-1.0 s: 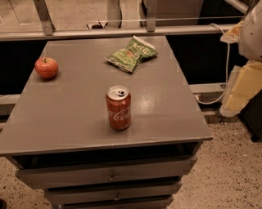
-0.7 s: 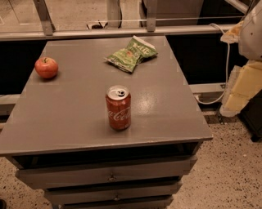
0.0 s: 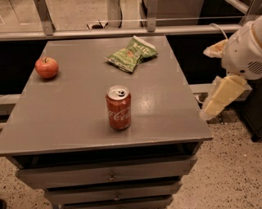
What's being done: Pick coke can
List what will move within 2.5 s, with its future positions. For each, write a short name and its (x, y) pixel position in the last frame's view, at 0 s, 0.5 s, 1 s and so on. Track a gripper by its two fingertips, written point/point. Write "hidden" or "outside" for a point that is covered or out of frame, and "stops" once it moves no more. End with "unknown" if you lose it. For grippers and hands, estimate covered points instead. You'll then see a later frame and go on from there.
red coke can: (119, 108) (119, 108) (119, 108) (119, 108) (119, 108) (123, 103)
robot gripper: (203, 117)/(205, 52) (175, 122)/(180, 67) (153, 126)/(157, 73) (126, 128)/(133, 79) (108, 124)/(115, 86) (111, 112)/(118, 83)

